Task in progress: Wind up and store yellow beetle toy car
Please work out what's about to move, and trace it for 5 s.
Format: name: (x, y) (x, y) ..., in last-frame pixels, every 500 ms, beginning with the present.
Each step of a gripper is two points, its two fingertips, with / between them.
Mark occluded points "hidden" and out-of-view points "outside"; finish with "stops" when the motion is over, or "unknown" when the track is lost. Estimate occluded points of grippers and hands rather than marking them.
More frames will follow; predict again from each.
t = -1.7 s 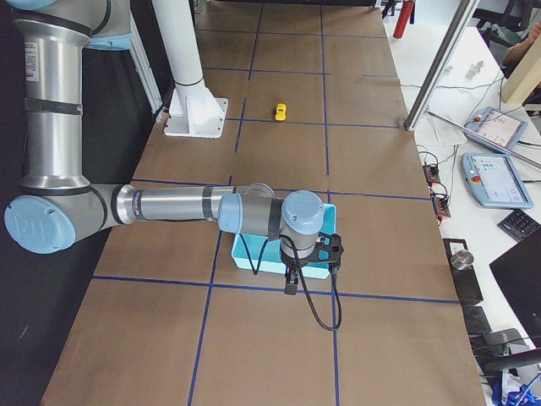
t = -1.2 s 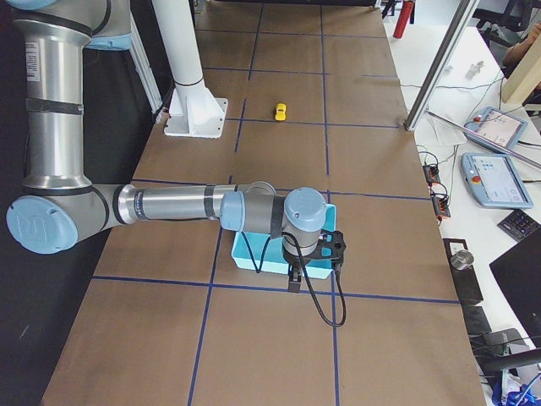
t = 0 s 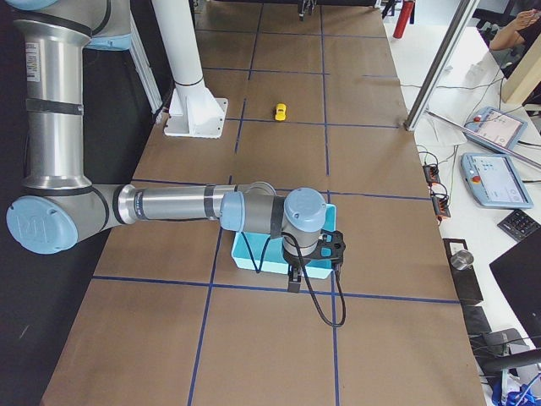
robot's left gripper: (311, 25)/(304, 30) (306, 51)/(293, 53) (296, 76)/(279, 77) (290, 89)/(272, 89) (298, 90)/(278, 89) (299, 99)/(280, 97) (296, 111)/(277, 110) (291, 115)/(273, 114) (290, 117)/(272, 116) (290, 119)/(272, 118) (287, 122)/(276, 121)

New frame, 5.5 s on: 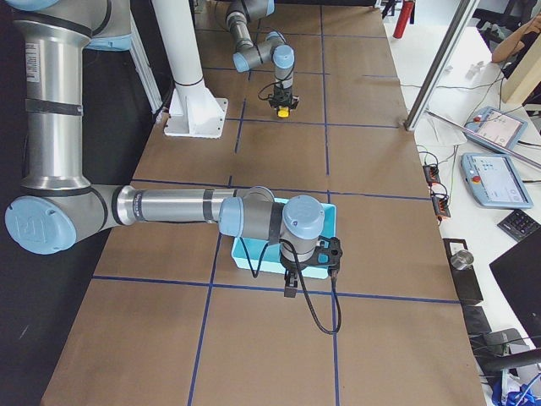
yellow beetle toy car: (283, 110) (287, 112) (291, 115) (293, 116) (293, 117) (294, 117) (295, 117) (296, 115) (296, 114) stops
robot's left gripper: (289, 119)/(280, 118) (294, 119)/(284, 118) (297, 125)/(287, 124) (299, 127)/(289, 127) (299, 128)/(289, 127) (300, 129)/(290, 128) (301, 128)/(291, 128) (302, 127)/(292, 126) (303, 125)/(293, 124) stops

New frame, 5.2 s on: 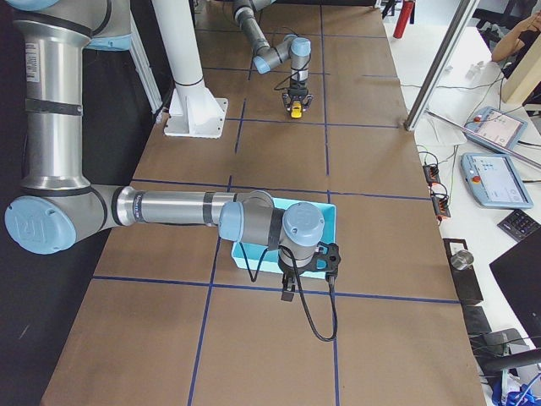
yellow beetle toy car: (296, 110) (296, 107) (295, 104) (295, 101) (294, 100) (293, 99) (292, 97) (291, 114) (292, 151) (292, 188) (294, 197)
robot's left gripper: (302, 121)/(292, 121) (303, 119)/(293, 118) (302, 116)/(293, 115) (300, 113)/(291, 112) (300, 112)/(290, 112) (299, 111)/(290, 110) (297, 109)/(288, 109) (295, 109)/(286, 108) stops

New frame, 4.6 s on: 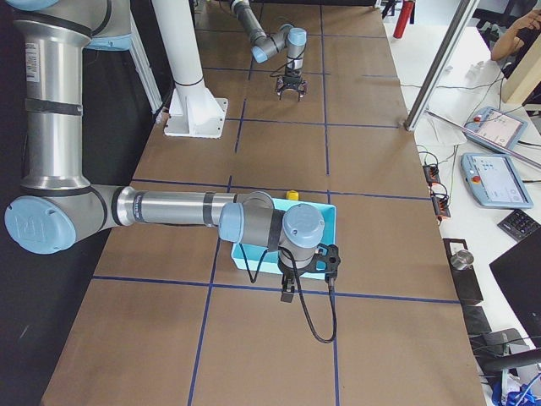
robot's left gripper: (299, 108)/(282, 106) (299, 108)/(282, 106) (305, 102)/(289, 101) (317, 81)/(301, 83) (325, 56)/(310, 59) (322, 37)/(310, 41) (315, 18)/(307, 23) (310, 1)/(306, 7) outside outside outside
robot's right gripper: (290, 263)/(286, 294) (290, 263)/(286, 294) (290, 262)/(287, 293) (293, 257)/(290, 287) (300, 248)/(303, 278) (305, 215)/(316, 240) (306, 194)/(319, 217) (308, 180)/(326, 197) (299, 178)/(318, 192) (287, 176)/(306, 188) (278, 178)/(299, 185)

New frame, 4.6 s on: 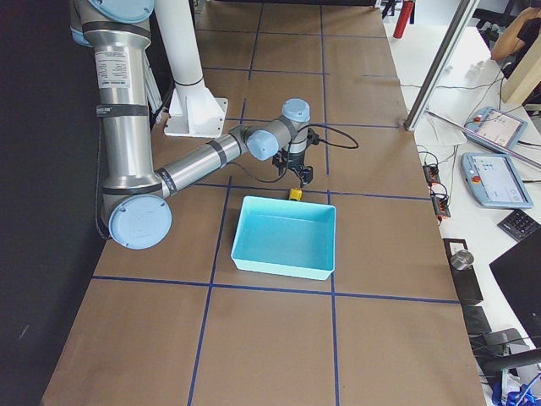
yellow beetle toy car: (295, 196) (295, 196) (295, 196) (295, 196) (295, 196) (295, 196) (295, 195) (294, 194) (286, 196) (279, 198) (278, 213)
robot's right gripper: (283, 176)/(302, 187) (278, 179)/(299, 185) (284, 183)/(305, 188) (285, 190)/(307, 194) (285, 194)/(307, 198) (286, 195)/(305, 199) (288, 197)/(301, 200) (290, 191)/(300, 194) (286, 175)/(297, 176) (274, 188)/(287, 189) (265, 217)/(278, 219)

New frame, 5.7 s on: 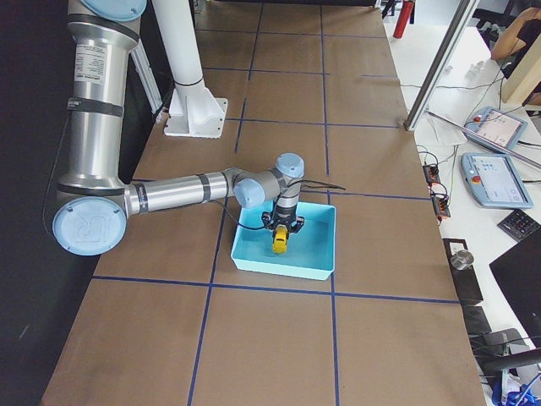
robot's right gripper: (274, 236)/(286, 237) (275, 239)/(287, 241) (276, 239)/(287, 241) (275, 239)/(288, 241) (270, 230)/(294, 234) (266, 222)/(292, 228) (261, 233)/(285, 248) (264, 239)/(278, 265) (274, 238)/(272, 270) (276, 250)/(267, 280) (275, 261)/(264, 291)

